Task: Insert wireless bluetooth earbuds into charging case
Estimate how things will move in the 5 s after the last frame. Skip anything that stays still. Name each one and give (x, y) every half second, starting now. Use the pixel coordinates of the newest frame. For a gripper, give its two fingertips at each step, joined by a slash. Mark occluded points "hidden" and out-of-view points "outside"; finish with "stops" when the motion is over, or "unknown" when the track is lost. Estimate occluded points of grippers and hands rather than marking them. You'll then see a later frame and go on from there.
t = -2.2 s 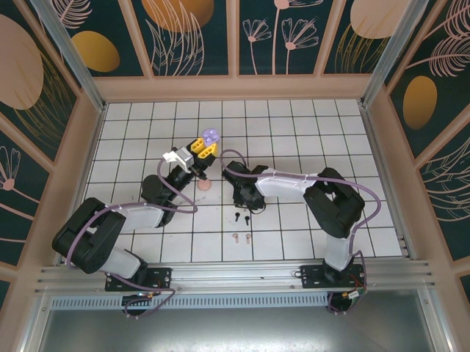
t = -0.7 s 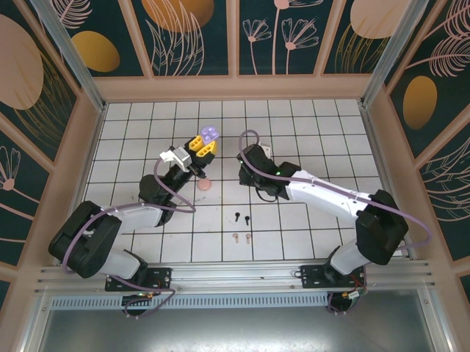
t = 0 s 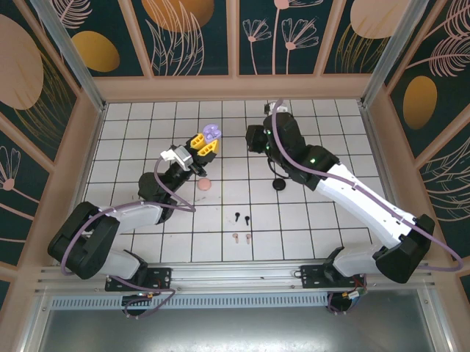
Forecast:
purple charging case: (211, 133) (221, 131) (224, 130) (224, 130) (224, 130) (224, 130) (225, 131) (226, 131) (228, 134) (234, 142) (234, 139)
purple earbud: hidden hidden hidden hidden hidden hidden hidden (229, 132) (231, 135) (237, 144) hidden
robot's left gripper: (211, 134)/(215, 138) (221, 132)/(224, 137) (224, 131)/(227, 135) (225, 131)/(228, 135) (225, 131)/(228, 136) (225, 131)/(228, 136) (225, 131)/(228, 136) (226, 132)/(229, 136) (229, 135)/(232, 139) (232, 141)/(235, 145) (231, 140)/(234, 144)
robot's right gripper: (251, 128)/(256, 128) (245, 113)/(250, 112) (238, 115)/(242, 114) (229, 120)/(233, 119) (227, 121)/(231, 120) (228, 124)/(232, 123) (225, 125)/(234, 122) (225, 116)/(244, 111) (235, 101)/(240, 100) (230, 123)/(230, 123) (263, 141)/(265, 141)

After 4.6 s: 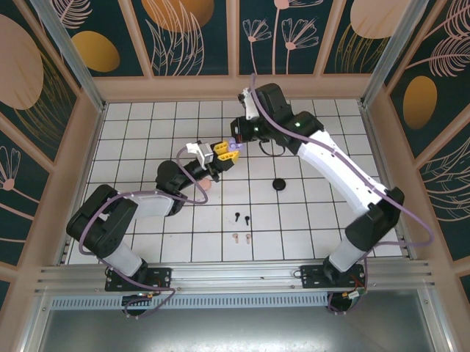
purple charging case: (235, 144) (233, 137) (241, 139) hidden hidden hidden hidden hidden (242, 152) stops
robot's left gripper: (235, 144)/(237, 149) (231, 138)/(234, 141) (243, 137)/(246, 137) (244, 146)/(247, 145) (242, 153)/(245, 151) (242, 151)/(245, 149) (239, 153)/(249, 148) (226, 153)/(247, 145) (209, 123)/(233, 118) (193, 127)/(217, 120) (189, 132)/(212, 124)
robot's right gripper: (232, 128)/(232, 128) (269, 143)/(274, 143) (269, 154)/(282, 156) (267, 150)/(281, 153) (264, 144)/(277, 147) (264, 131)/(278, 135) (263, 131)/(280, 137) (270, 136)/(288, 144) (279, 154)/(298, 161) (280, 171)/(300, 174) (271, 175)/(289, 176)

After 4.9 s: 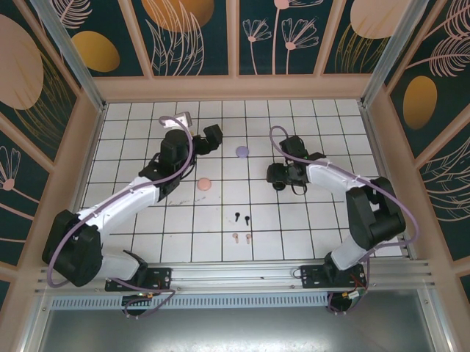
black charging case: (279, 184) (278, 185) (274, 187) (272, 188) (272, 188) (268, 189) (267, 189) (267, 189) (267, 189) (267, 187) (265, 156)
robot's left gripper: (192, 132)/(215, 125) (175, 140)/(198, 131) (172, 138)/(195, 128) (183, 139)/(206, 131) (187, 140)/(210, 133) (191, 140)/(213, 133) (193, 139)/(214, 131) (192, 139)/(214, 133) (192, 139)/(214, 133) (197, 146)/(218, 140) (208, 154)/(225, 153)
robot's right gripper: (272, 176)/(291, 177) (268, 177)/(286, 178) (261, 181)/(279, 182) (265, 183)/(283, 183) (261, 186)/(279, 185) (259, 189)/(278, 187) (258, 187)/(277, 186) (258, 190)/(275, 188) (259, 189)/(273, 188) (260, 188)/(272, 187) (262, 152)/(273, 156)

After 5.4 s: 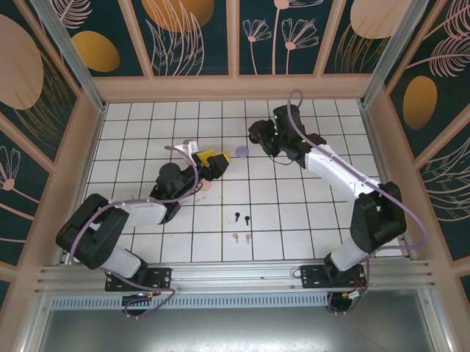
black charging case: (256, 137) (240, 133) (238, 134) (238, 134) (239, 134) (244, 139) (252, 147) (256, 151) stops
robot's left gripper: (215, 150)/(228, 152) (229, 142)/(237, 143) (234, 135)/(240, 136) (237, 134)/(240, 135) (238, 134)/(240, 135) (242, 142)/(244, 142) (255, 146)/(256, 148) (256, 151)/(257, 153) (256, 148)/(257, 150) stops
robot's right gripper: (251, 130)/(258, 138) (236, 125)/(242, 135) (234, 127)/(240, 136) (234, 128)/(240, 137) (233, 125)/(242, 138) (269, 118)/(281, 129) (266, 152)/(279, 150) (261, 152)/(273, 149) (266, 147)/(276, 147) (271, 148)/(280, 146) (263, 151)/(269, 149)

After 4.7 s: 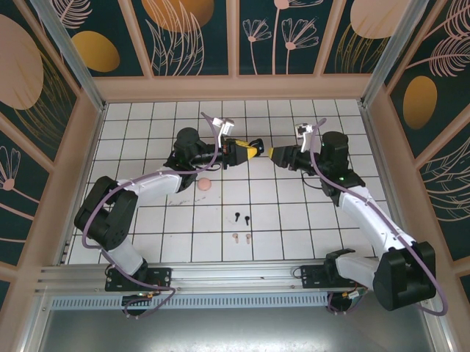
robot's left gripper: (256, 147)/(256, 149) (256, 147)/(256, 149) (256, 147)/(256, 149) (255, 147)/(256, 149) (255, 144)/(258, 148) (247, 130)/(255, 139) (247, 144)/(252, 153) (247, 148)/(251, 156) (248, 146)/(252, 154) (249, 149)/(251, 154) (249, 151)/(250, 153)
robot's right gripper: (269, 150)/(276, 148) (262, 149)/(268, 147) (260, 147)/(266, 145) (259, 146)/(261, 146) (261, 144)/(262, 144) (272, 139)/(272, 139) (272, 139)/(272, 139) (263, 145)/(263, 145) (256, 148)/(256, 148) stops

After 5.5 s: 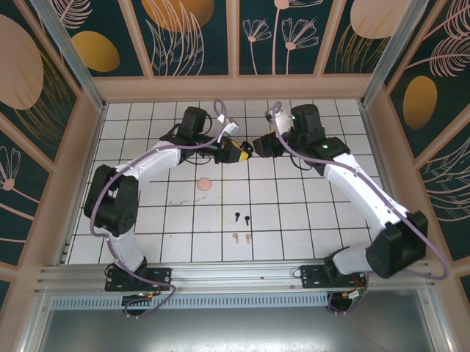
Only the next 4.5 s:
black charging case: (246, 150) (231, 126) (209, 119) (203, 120) (199, 121) (197, 121) stops
black earbud: (237, 216) (237, 216) (237, 216) (237, 216) (237, 216) (237, 216) (237, 216) (237, 216) (237, 210) (236, 187)
robot's left gripper: (246, 153)/(247, 154) (232, 129)/(234, 131) (210, 120)/(213, 121) (205, 124)/(208, 125) (199, 121)/(203, 122) (199, 123)/(203, 124) stops
robot's right gripper: (254, 141)/(267, 133) (262, 165)/(276, 162) (239, 197)/(252, 197) (231, 207)/(241, 207) (231, 211)/(240, 212) (231, 213)/(240, 213) (232, 212)/(240, 213) (234, 212)/(239, 212) (233, 211)/(237, 211) (238, 174)/(242, 174)

